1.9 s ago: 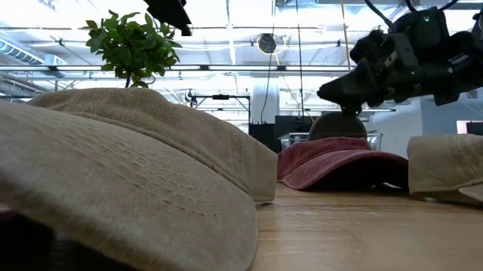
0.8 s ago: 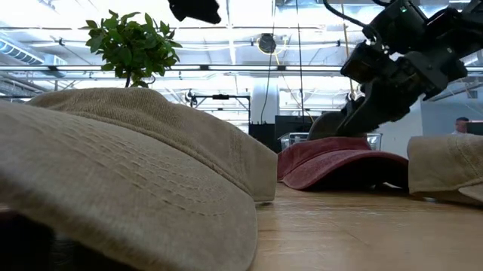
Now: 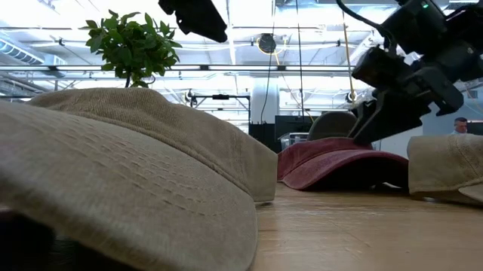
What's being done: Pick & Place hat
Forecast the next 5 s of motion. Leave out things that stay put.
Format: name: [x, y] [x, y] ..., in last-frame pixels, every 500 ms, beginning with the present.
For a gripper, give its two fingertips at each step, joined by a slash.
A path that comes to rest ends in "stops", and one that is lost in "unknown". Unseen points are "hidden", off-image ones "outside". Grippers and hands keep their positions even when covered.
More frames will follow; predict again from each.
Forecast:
maroon baseball cap: [343, 163] [343, 164] [332, 145] [297, 113] [257, 100] [237, 76] [248, 77] [248, 91] stops
robot's left gripper: [227, 40]/[226, 31] [228, 39]/[226, 31] [228, 39]/[227, 30] [228, 38]/[227, 29] [227, 40]/[225, 31] [229, 54]/[228, 46] [239, 68]/[235, 57] [240, 63]/[235, 51] [241, 67]/[239, 56] [245, 88]/[245, 77] [245, 80]/[244, 75]
robot's right gripper: [355, 139]/[349, 141] [358, 142]/[355, 143] [343, 122]/[343, 122] [316, 83]/[316, 83] [274, 87]/[274, 87] [261, 59]/[261, 59] [262, 60]/[262, 60] [264, 71]/[264, 71] [264, 71]/[264, 71] [263, 69]/[263, 69] [264, 72]/[264, 72]

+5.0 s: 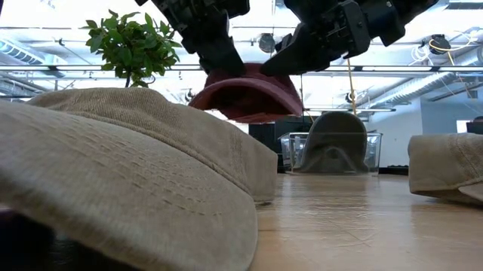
maroon baseball cap: [246, 93] [245, 93] [220, 119] [212, 122] [213, 126] [213, 131] hidden hidden hidden hidden hidden
robot's left gripper: [245, 80]/[244, 75] [245, 77]/[245, 77] [227, 103]/[227, 103] [224, 111]/[224, 111] [221, 101]/[221, 101] [218, 107]/[218, 107] [215, 134]/[215, 134] [218, 137]/[218, 138] [217, 122]/[217, 122] [208, 105]/[209, 104] [185, 143]/[185, 142]
robot's right gripper: [264, 72]/[264, 72] [265, 74]/[264, 74] [265, 70]/[261, 73] [301, 87]/[292, 94] [326, 115]/[315, 120] [319, 105]/[309, 110] [319, 106]/[309, 111] [316, 110]/[307, 114] stops

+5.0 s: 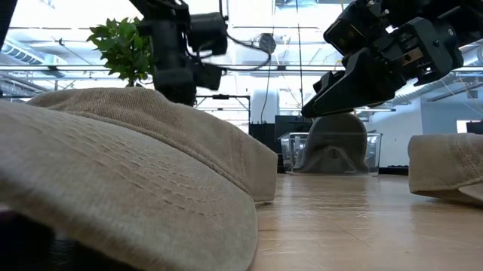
robot's left gripper: [185, 143]/[185, 142] [181, 170]/[181, 172] [185, 170]/[186, 171] [185, 172]/[186, 173] [192, 140]/[192, 139] [162, 95]/[158, 91] [71, 97]/[62, 94] outside outside outside outside
robot's right gripper: [315, 108]/[307, 113] [316, 110]/[307, 114] [316, 110]/[308, 114] [317, 111]/[308, 115] [318, 112]/[309, 117] [319, 115]/[311, 120] [319, 114]/[310, 119] [316, 117]/[307, 119] [293, 109]/[288, 109] [295, 111]/[289, 112] [295, 112]/[290, 113]

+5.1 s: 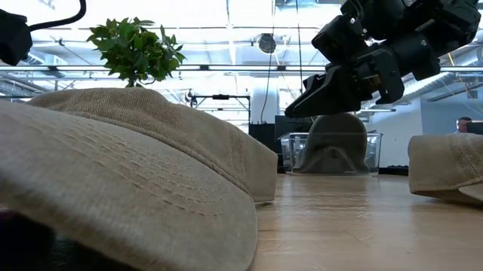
maroon baseball cap: [8, 197] [8, 197] [8, 195] [11, 150] [76, 89] [156, 100] [193, 111] [203, 120] [207, 130] [208, 127] [209, 121]
robot's left gripper: outside outside outside outside [101, 52]/[101, 52] [172, 85]/[172, 85] [190, 102]/[190, 102] [205, 94]/[205, 93] [204, 117]/[204, 117] [213, 114]/[213, 114] [209, 114]/[209, 114]
robot's right gripper: [295, 112]/[290, 113] [296, 114]/[291, 115] [296, 114]/[290, 115] [296, 114]/[290, 115] [297, 115]/[292, 116] [298, 116]/[293, 118] [299, 118]/[294, 121] [300, 120]/[297, 124] stops

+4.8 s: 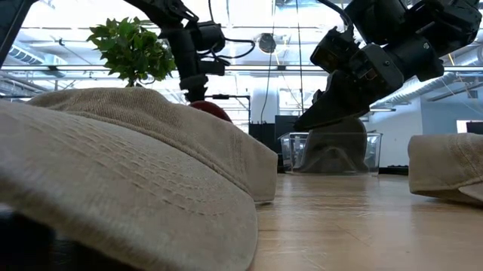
maroon baseball cap: [205, 125] [215, 116] hidden hidden hidden hidden hidden hidden hidden hidden hidden
robot's left gripper: [206, 116]/[206, 116] [215, 104]/[215, 104] [214, 112]/[214, 112] [218, 123]/[218, 123] [218, 140]/[218, 140] [214, 135]/[214, 137] [210, 124]/[210, 125] [208, 149]/[209, 151] [209, 126]/[209, 128] [199, 118]/[200, 120] [153, 123]/[153, 124]
robot's right gripper: [301, 123]/[298, 127] [302, 124]/[299, 128] [302, 124]/[299, 128] [302, 124]/[299, 128] [309, 131]/[306, 135] [315, 130]/[311, 134] [314, 129]/[310, 133] [313, 125]/[309, 130] stops

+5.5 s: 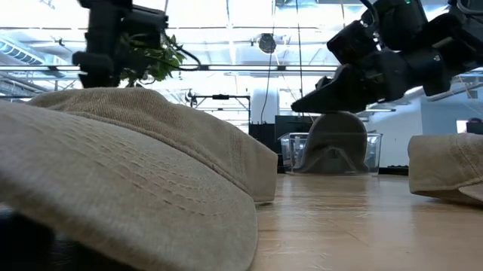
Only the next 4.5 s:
robot's left gripper: [97, 116]/[95, 116] [91, 137]/[90, 138] [85, 151]/[85, 151] [83, 153]/[84, 153] [91, 146]/[91, 147] [93, 147]/[95, 148] [96, 149]/[97, 149] [91, 161]/[91, 162] [87, 160]/[87, 160] [91, 157]/[91, 157]
robot's right gripper: [299, 105]/[295, 107] [292, 91]/[288, 94] [295, 100]/[291, 104] [296, 104]/[292, 107] [297, 106]/[293, 109] [297, 107]/[294, 110] stops

